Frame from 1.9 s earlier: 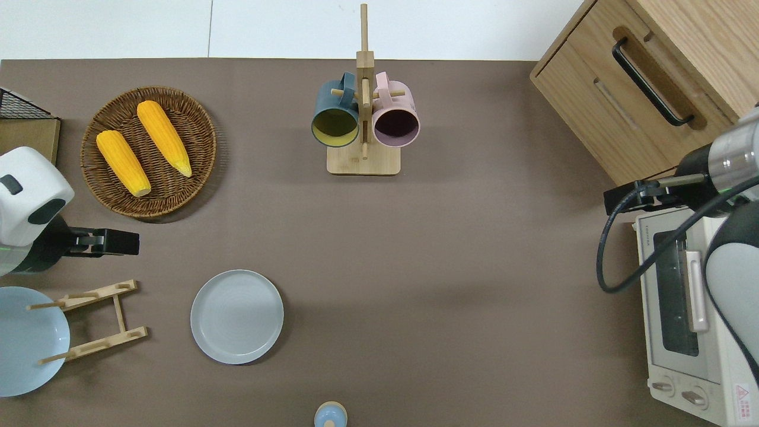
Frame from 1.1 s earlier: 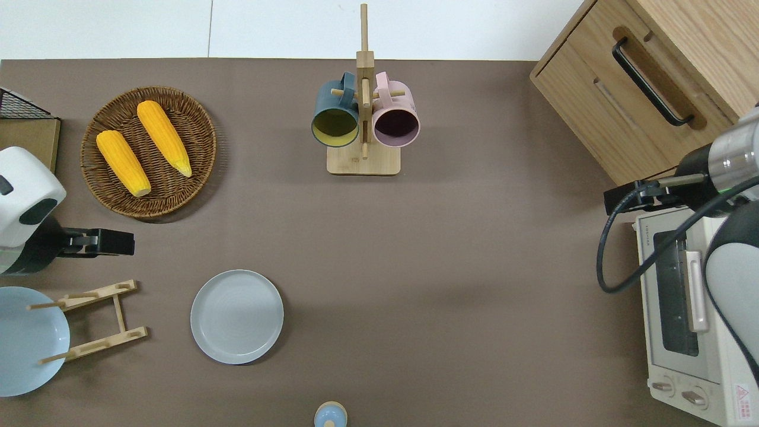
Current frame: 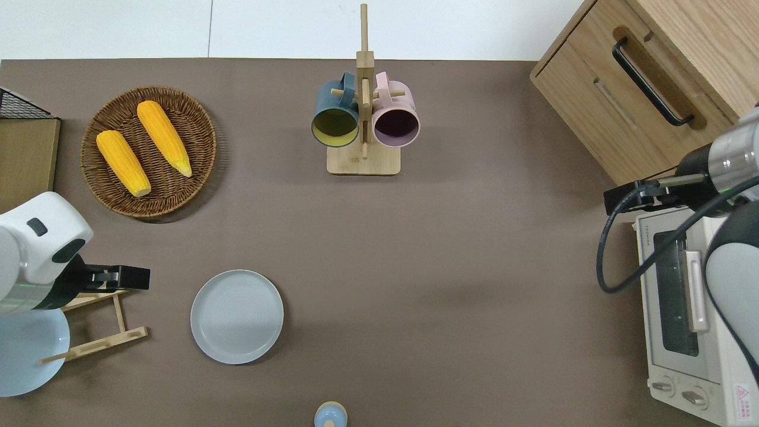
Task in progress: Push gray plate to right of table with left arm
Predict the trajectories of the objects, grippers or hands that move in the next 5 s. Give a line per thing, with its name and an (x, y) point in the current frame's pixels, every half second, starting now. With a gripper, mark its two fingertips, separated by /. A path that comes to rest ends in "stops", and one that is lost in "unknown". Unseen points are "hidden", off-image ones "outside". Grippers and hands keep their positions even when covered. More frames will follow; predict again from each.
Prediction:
gray plate: (237, 316) (237, 316) (237, 316) (237, 316) (237, 316) (237, 316) (237, 316) (237, 316) (235, 316) (235, 316) (266, 313)
robot's left gripper: (148, 288)/(90, 291) (163, 297)/(109, 300) (171, 314)/(119, 317) (179, 317)/(130, 318) (187, 315)/(141, 316) (200, 316)/(156, 317) (207, 319)/(165, 318) (207, 319)/(169, 319) (195, 318)/(187, 318) (192, 317)/(191, 317) (223, 317)/(223, 317)

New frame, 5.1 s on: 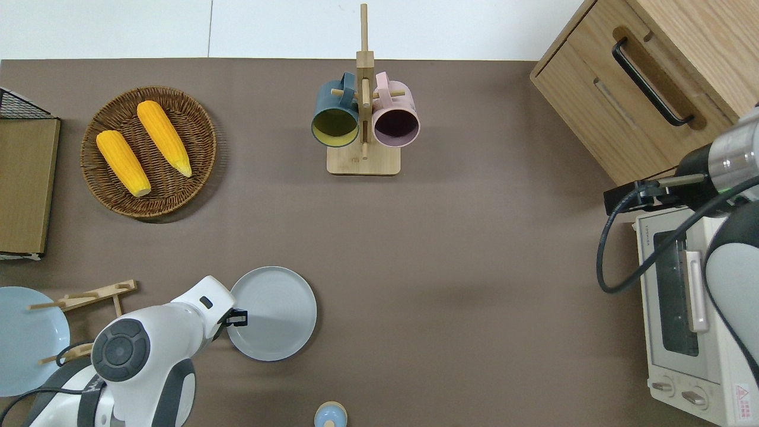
gray plate: (272, 313) (311, 310) (351, 305) (383, 302) (412, 300) (439, 302) (472, 301) (496, 291) stops
robot's left gripper: (228, 317)/(228, 317) (266, 317)/(265, 317) (307, 316)/(307, 317) (340, 315)/(340, 315) (367, 315)/(367, 315) (393, 320)/(392, 320) (431, 320)/(430, 320) (457, 312)/(457, 312) (469, 307)/(450, 315) (484, 300)/(445, 317) (469, 293)/(429, 309)

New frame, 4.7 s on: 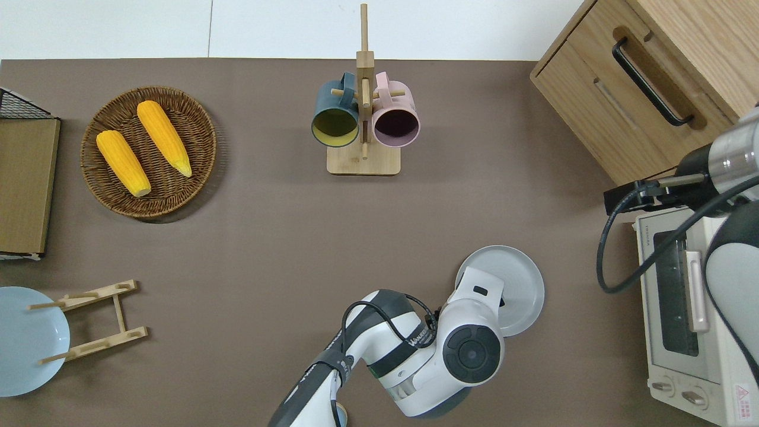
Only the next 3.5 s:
robot's left gripper: (480, 299)/(441, 316) (453, 288)/(412, 303) (403, 281)/(358, 294) (341, 285)/(293, 295) (270, 281)/(218, 291) (196, 288)/(139, 294) (138, 279)/(76, 286) (120, 273)/(57, 281)

